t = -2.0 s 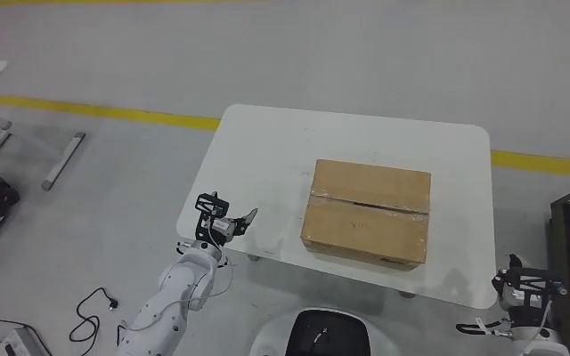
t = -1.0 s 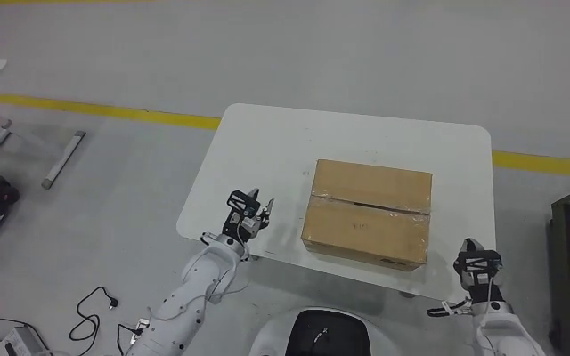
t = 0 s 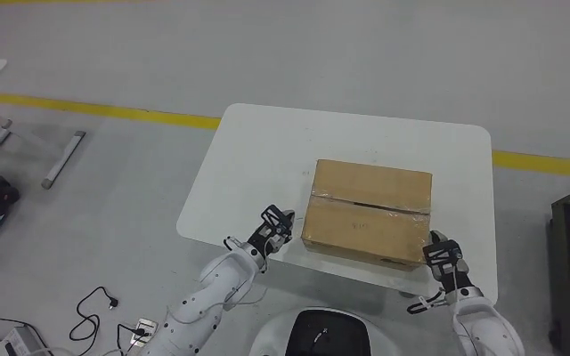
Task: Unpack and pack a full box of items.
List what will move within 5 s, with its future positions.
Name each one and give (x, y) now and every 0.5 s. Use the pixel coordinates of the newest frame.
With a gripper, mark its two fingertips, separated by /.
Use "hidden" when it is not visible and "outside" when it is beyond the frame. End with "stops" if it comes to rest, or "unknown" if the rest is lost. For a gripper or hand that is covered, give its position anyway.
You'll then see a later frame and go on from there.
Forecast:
brown cardboard box: (366, 214) (364, 214) (363, 214) (362, 214) (362, 214) (352, 211) stops
clear packing tape strip: (370, 204) (367, 204) (364, 205) (362, 206) (362, 206) (354, 202) stops
left gripper: (292, 211)/(295, 213) (281, 202)/(297, 215) (270, 193)/(299, 218) (262, 185)/(302, 219) (268, 179)/(311, 215) (271, 177)/(314, 214) (291, 179)/(333, 219) (352, 190)/(376, 235) (376, 195)/(393, 243) (391, 196)/(413, 244) (400, 190)/(419, 227)
right gripper: (431, 231)/(435, 231) (458, 240)/(461, 239) (484, 249)/(488, 248) (496, 250)/(500, 250) (449, 225)/(453, 225) (417, 207)/(420, 206) (454, 216)/(458, 216) (506, 247)/(510, 248) (518, 257)/(522, 257) (513, 254)/(516, 254) (512, 256)/(515, 256)

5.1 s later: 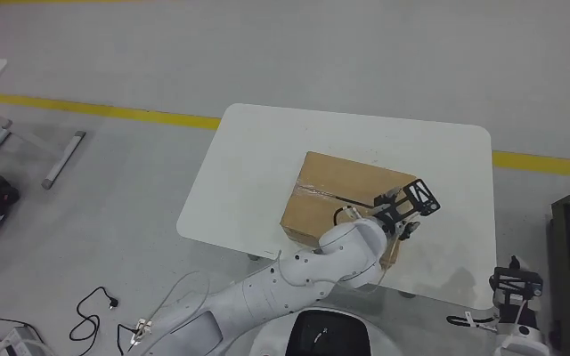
clear packing tape strip: (351, 200) (351, 200) (348, 199) (346, 198) (346, 198) (346, 198) (346, 198) (346, 198) (340, 197) (330, 193) (316, 188)
left gripper: (401, 189)/(419, 223) (397, 193)/(409, 222) (394, 197)/(403, 220) (388, 199)/(394, 215) (365, 193)/(371, 202) (349, 192)/(362, 207) (365, 187)/(396, 217) (367, 195)/(387, 214) (373, 202)/(378, 208) (364, 196)/(369, 200) (340, 188)/(344, 192)
right gripper: (512, 256)/(516, 256) (509, 255)/(512, 255) (508, 256)/(511, 256) (506, 256)/(509, 256) (501, 252)/(504, 252) (497, 250)/(500, 250) (503, 254)/(507, 254) (504, 254)/(508, 254) (503, 251)/(506, 252) (489, 242)/(493, 243) (454, 230)/(460, 230)

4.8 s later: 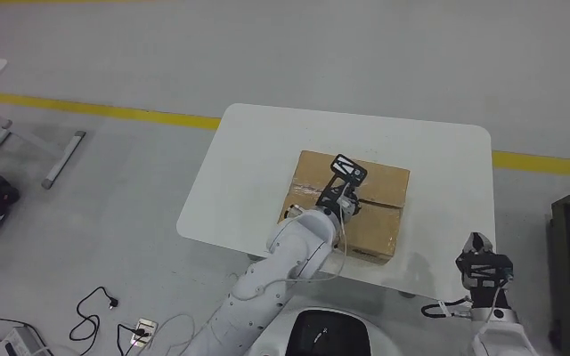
clear packing tape strip: (321, 190) (308, 185) (295, 178) (278, 170) (266, 167) (265, 168) (258, 168) (255, 169) (249, 172) (238, 174) (226, 163)
left gripper: (351, 193)/(355, 197) (324, 181)/(328, 184) (296, 169)/(299, 171) (265, 157)/(268, 159) (245, 151)/(248, 153) (244, 153)/(248, 155) (224, 150)/(227, 151) (212, 157)/(225, 157) (187, 164)/(218, 163) (174, 165)/(216, 163) (184, 162)/(225, 152)
right gripper: (472, 232)/(478, 232) (427, 227)/(432, 226) (400, 223)/(404, 222) (400, 221)/(404, 220) (402, 222)/(405, 221) (384, 222)/(388, 222) (384, 220)/(388, 220) (386, 221)/(391, 221) stops

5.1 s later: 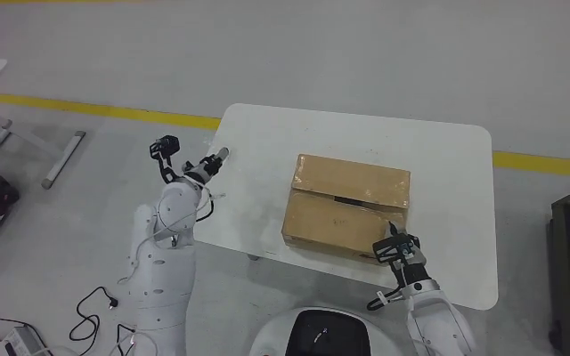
brown cardboard box: (346, 209) (347, 208) (342, 213) (342, 213) (342, 213) (343, 213) (343, 213) (343, 213) (348, 201) (350, 197) (351, 197)
clear packing tape strip: (223, 159) (216, 154) (211, 157) (219, 156) (219, 155) (220, 154) (217, 153) (220, 152) (219, 153) (214, 153) (211, 152)
left gripper: (186, 162)/(227, 149) (190, 166)/(224, 154) (186, 169)/(220, 158) (184, 163)/(226, 158) (185, 163)/(227, 159) (185, 164)/(228, 160) (183, 164)/(227, 160) (187, 164)/(230, 159) (186, 164)/(229, 160) (182, 164)/(225, 159) (173, 161)/(222, 164)
right gripper: (389, 222)/(394, 222) (390, 219)/(395, 219) (399, 213)/(403, 212) (380, 239)/(387, 240) (377, 248)/(398, 241) (373, 258)/(410, 241) (367, 260)/(406, 239) (366, 266)/(403, 243) (380, 240)/(395, 229) (400, 219)/(405, 219) (405, 217)/(421, 209)

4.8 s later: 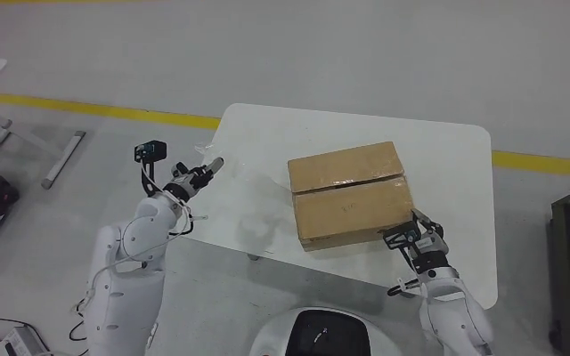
brown cardboard box: (351, 197) (351, 197) (352, 197) (350, 199) (349, 199) (347, 200) (344, 202) stops
left gripper: (178, 163)/(223, 158) (167, 158)/(220, 173) (175, 138)/(230, 165) (179, 124)/(236, 155) (215, 131)/(270, 157) (230, 137)/(284, 159) (239, 141)/(292, 161) (247, 145)/(299, 165) (256, 150)/(307, 171) (283, 152)/(321, 181) (311, 155)/(334, 190)
right gripper: (411, 212)/(414, 209) (396, 225)/(432, 208) (392, 230)/(435, 211) (392, 232)/(441, 214) (450, 217)/(483, 212) (443, 216)/(462, 214) (416, 219)/(424, 218) (414, 224)/(418, 223) (428, 231)/(433, 230) (441, 232)/(446, 231) (454, 233)/(459, 233)

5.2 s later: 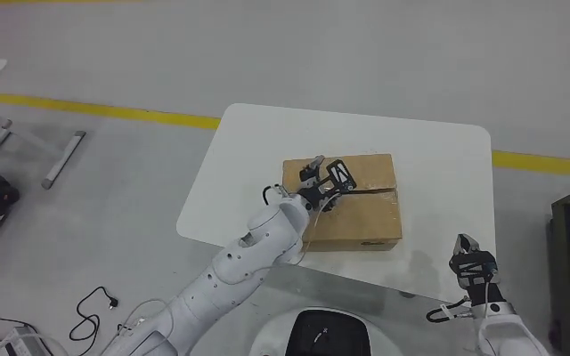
brown cardboard box: (341, 203) (342, 201) (342, 200) (343, 198) (357, 220) (369, 236) (375, 228) (374, 225) (371, 222) (366, 220) (359, 218)
left gripper: (322, 157)/(339, 194) (328, 156)/(340, 187) (333, 157)/(341, 180) (338, 163)/(341, 170) (345, 174)/(346, 179) (349, 184)/(351, 190) (353, 175)/(355, 181) (352, 172)/(354, 178) (351, 171)/(353, 176) (352, 166)/(354, 171) (353, 159)/(355, 165)
right gripper: (459, 234)/(464, 234) (460, 235)/(465, 234) (460, 235)/(465, 234) (460, 235)/(465, 234) (491, 235)/(495, 234) (489, 236)/(493, 236) (472, 240)/(476, 240) (457, 243)/(462, 242) (443, 244)/(448, 244) (431, 252)/(436, 251) (421, 262)/(425, 260)

